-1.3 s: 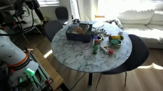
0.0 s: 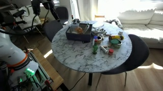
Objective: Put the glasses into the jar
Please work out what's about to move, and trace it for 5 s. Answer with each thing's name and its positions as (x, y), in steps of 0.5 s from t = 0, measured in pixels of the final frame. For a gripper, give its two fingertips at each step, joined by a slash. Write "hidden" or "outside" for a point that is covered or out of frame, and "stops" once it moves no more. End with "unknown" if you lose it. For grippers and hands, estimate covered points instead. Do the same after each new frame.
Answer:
gripper: (60, 22)/(57, 16) (72, 20)/(70, 13) (78, 20)/(77, 13) (79, 21)/(79, 15) (80, 20)/(79, 14) (80, 23)/(80, 16) (81, 23)/(81, 18) (81, 22)/(80, 20) (80, 22)/(80, 21) (80, 21)/(80, 20) (79, 18)/(79, 18)

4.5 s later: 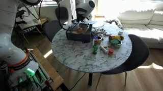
white-framed sunglasses: (76, 21) (76, 19) (77, 20) (79, 19) (78, 18) (76, 17) (78, 20) (81, 22) (81, 25) (81, 27) (81, 27)
gripper: (80, 21)/(80, 20) (79, 18)/(79, 18) (82, 19)/(82, 18) (83, 17)/(83, 16) (82, 14)/(82, 14) (78, 15)/(78, 14) (80, 17)/(80, 17) (81, 19)/(81, 18) (80, 21)/(80, 20) (77, 17)/(78, 14) (72, 15)/(72, 11)

